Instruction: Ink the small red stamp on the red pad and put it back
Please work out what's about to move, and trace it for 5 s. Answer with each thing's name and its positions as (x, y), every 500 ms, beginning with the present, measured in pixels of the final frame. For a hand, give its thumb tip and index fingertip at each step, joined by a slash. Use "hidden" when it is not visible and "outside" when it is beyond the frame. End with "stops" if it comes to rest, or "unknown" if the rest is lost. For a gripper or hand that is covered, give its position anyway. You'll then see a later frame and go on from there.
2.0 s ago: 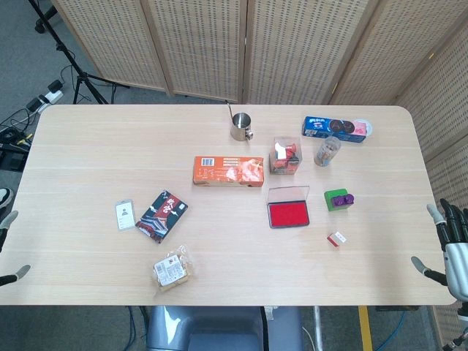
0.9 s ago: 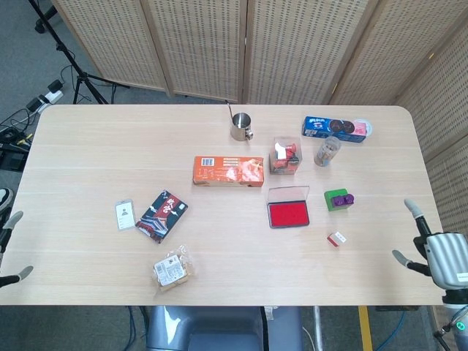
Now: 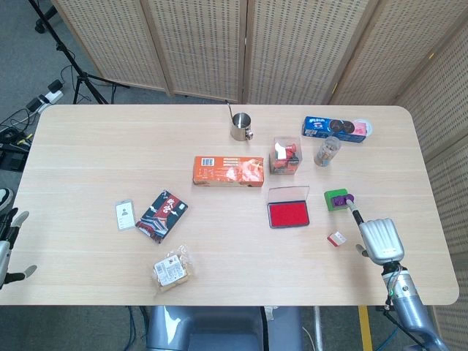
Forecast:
right robot hand: (357, 246)/(348, 200) (347, 248)/(336, 204) (341, 247)/(331, 204) (342, 245)/(332, 202) (343, 243)/(334, 200) (343, 240)/(333, 198) (344, 237)/(335, 195) (344, 240)/(336, 199) (341, 240)/(336, 216) (339, 240)/(337, 224) (339, 239)/(338, 226)

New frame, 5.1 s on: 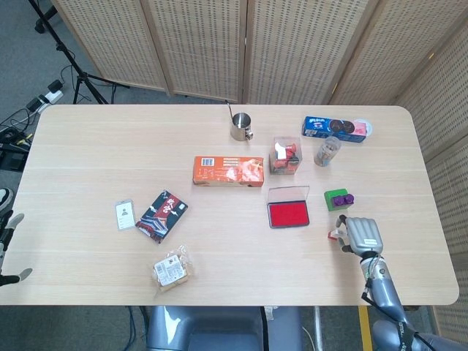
small red and white stamp: (338, 235) (338, 235) (332, 230) (322, 221) (292, 210) (287, 213) stops
left robot hand: (31, 270)/(23, 215) (31, 270)/(24, 215) (32, 270)/(25, 215) (33, 270)/(26, 215) (37, 272)/(33, 216) stops
right robot hand: (339, 238)/(338, 226) (340, 238)/(339, 229) (334, 232)/(335, 225) (325, 223)/(325, 217) (295, 213)/(293, 206) (290, 215)/(289, 209) stops

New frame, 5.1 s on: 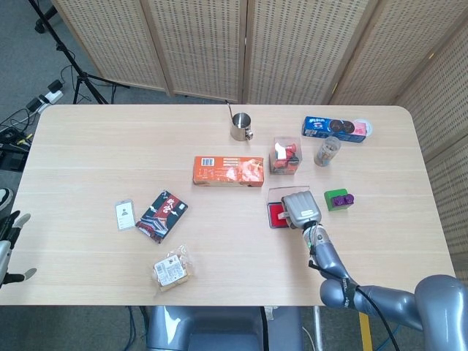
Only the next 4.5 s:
small red and white stamp: (286, 215) (284, 216) (295, 208) (317, 216) (333, 227) (335, 229) stops
right robot hand: (287, 217)/(287, 211) (286, 219)/(286, 212) (297, 211)/(297, 204) (321, 219)/(320, 212) (338, 229)/(337, 222) (340, 232)/(339, 225) (340, 233)/(339, 225) (341, 234)/(338, 221) (353, 238)/(352, 207) (369, 241)/(373, 189)

